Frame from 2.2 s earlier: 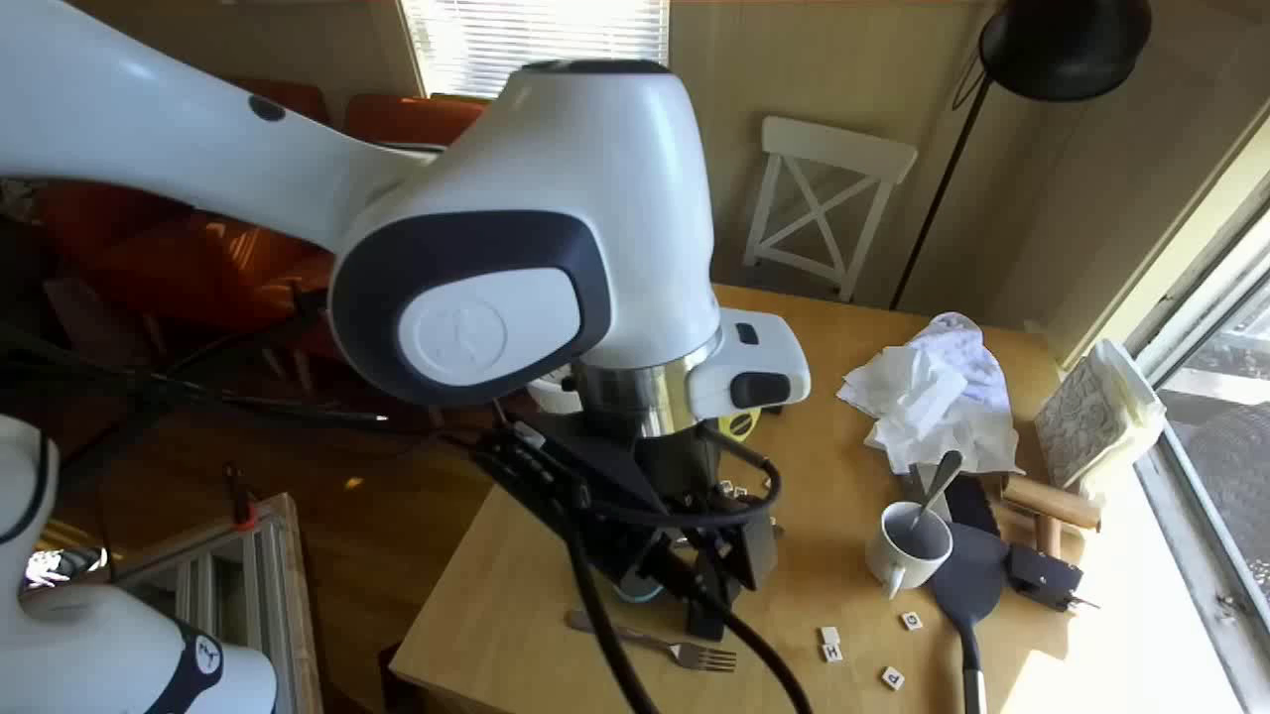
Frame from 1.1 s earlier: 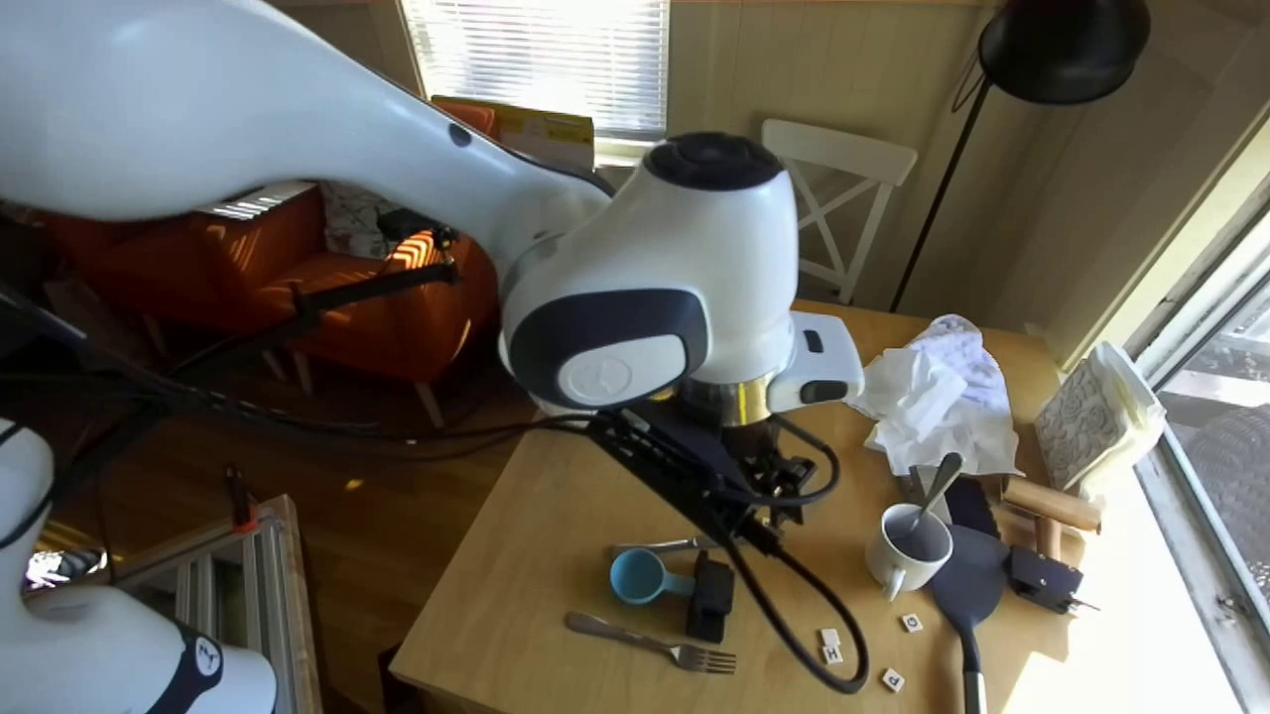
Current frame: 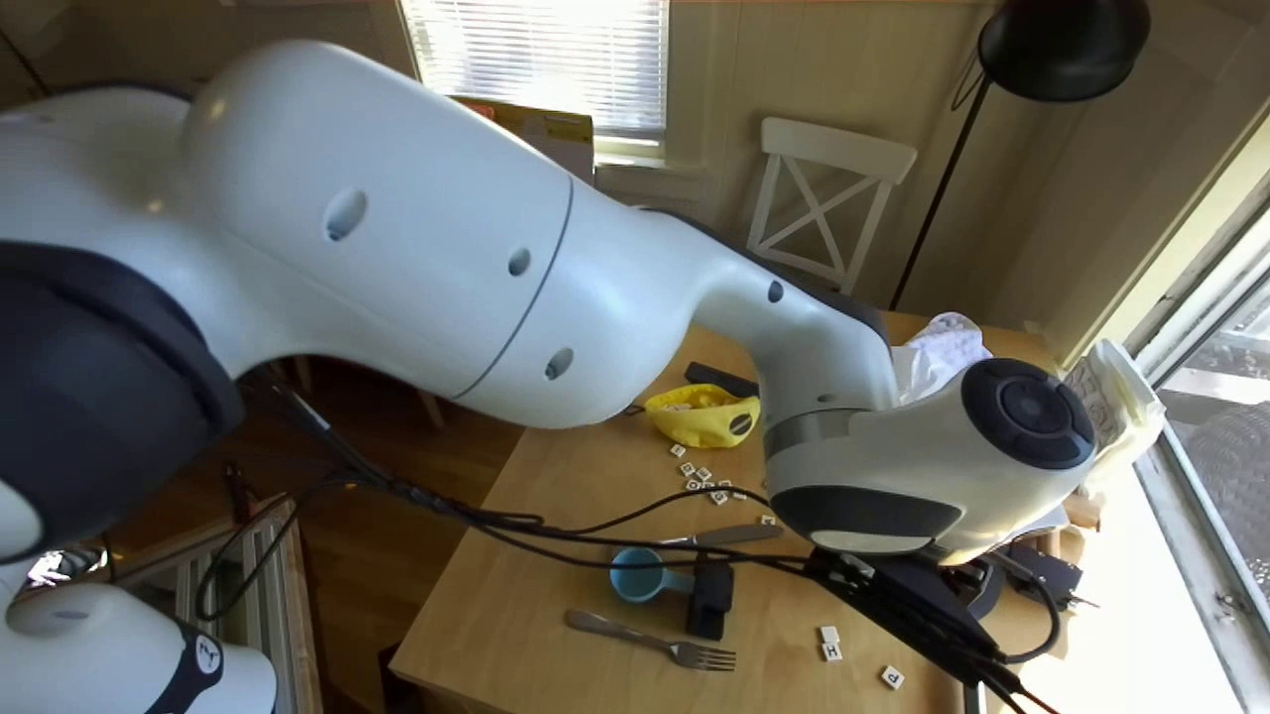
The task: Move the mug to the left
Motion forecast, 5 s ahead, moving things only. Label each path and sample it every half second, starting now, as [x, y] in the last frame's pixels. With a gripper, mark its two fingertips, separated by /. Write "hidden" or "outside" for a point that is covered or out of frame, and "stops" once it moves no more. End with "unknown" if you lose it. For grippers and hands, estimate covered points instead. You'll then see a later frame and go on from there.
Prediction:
white mug: hidden hidden hidden hidden hidden [910, 549] [914, 548] [919, 545] hidden hidden [829, 462]
gripper: [921, 589]/[843, 540] [923, 588]/[845, 540] [918, 601]/[846, 551] [934, 608]/[865, 556] [933, 594]/[876, 558] [937, 603]/[883, 568] [918, 594]/[900, 582] [912, 587]/[901, 580] [896, 576]/[885, 570] [855, 538]/[844, 534] [820, 491]/[810, 487]

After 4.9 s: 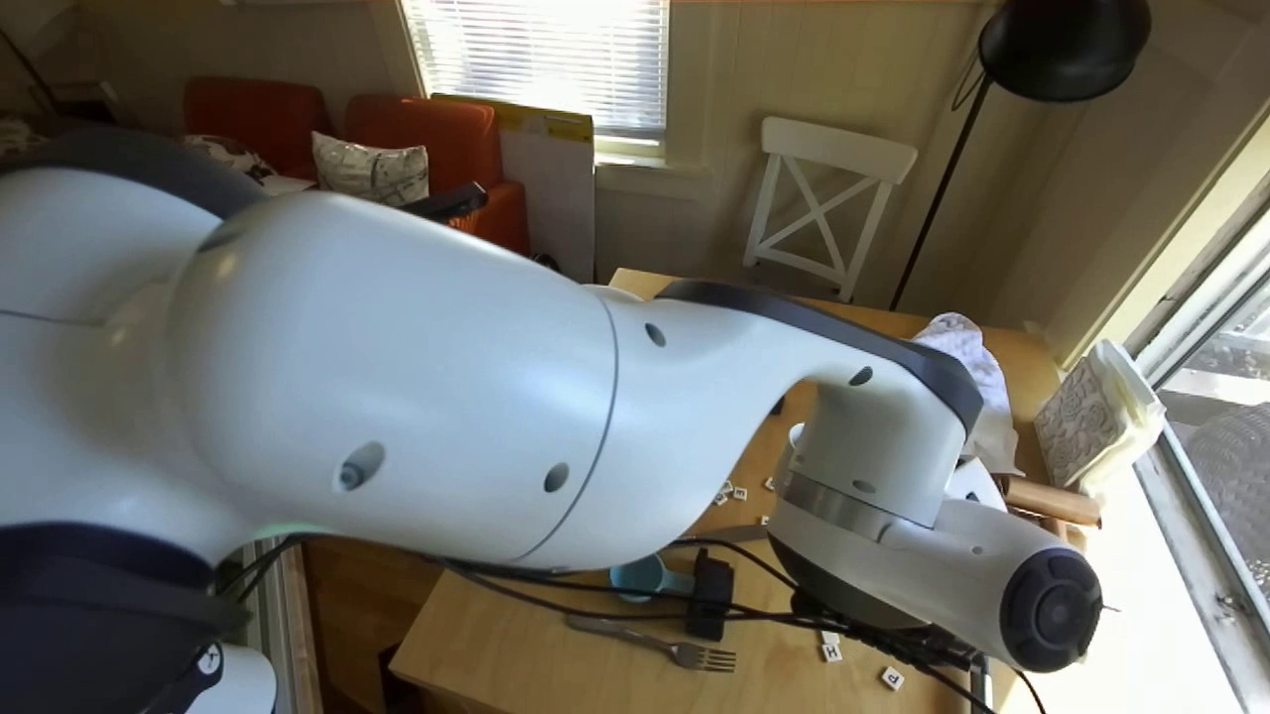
gripper: [822, 498]/[812, 494] [797, 448]/[787, 445] [786, 425]/[777, 422] [777, 415]/[768, 412] [802, 418]/[793, 414] [772, 363]/[763, 360] [773, 334]/[765, 331] [769, 341]/[761, 338] [781, 318]/[774, 315] [785, 317]/[777, 314] [785, 328]/[778, 326]

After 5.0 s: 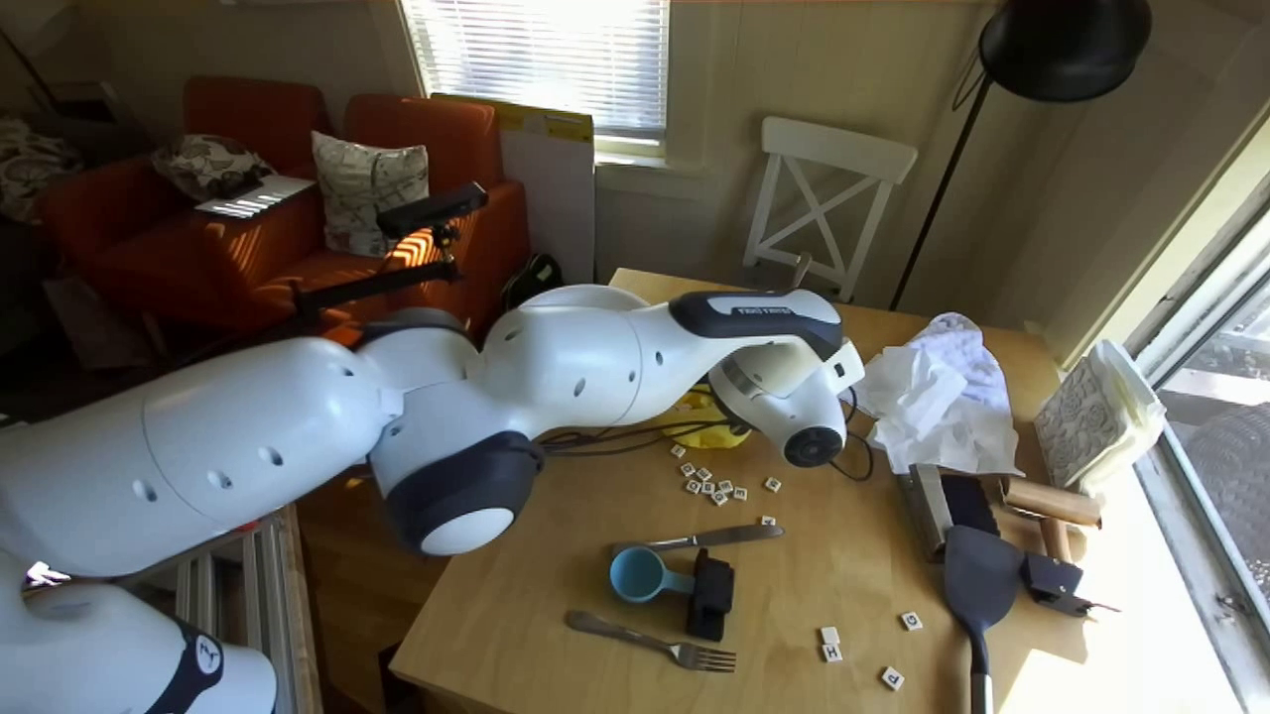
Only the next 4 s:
gripper: [785, 328]/[778, 326] [787, 330]/[780, 328] [785, 332]/[777, 330] [791, 346]/[784, 345] [792, 354]/[785, 353] [792, 360]/[776, 359] [832, 341]/[787, 343] [921, 328]/[853, 334] [921, 383]/[845, 379]

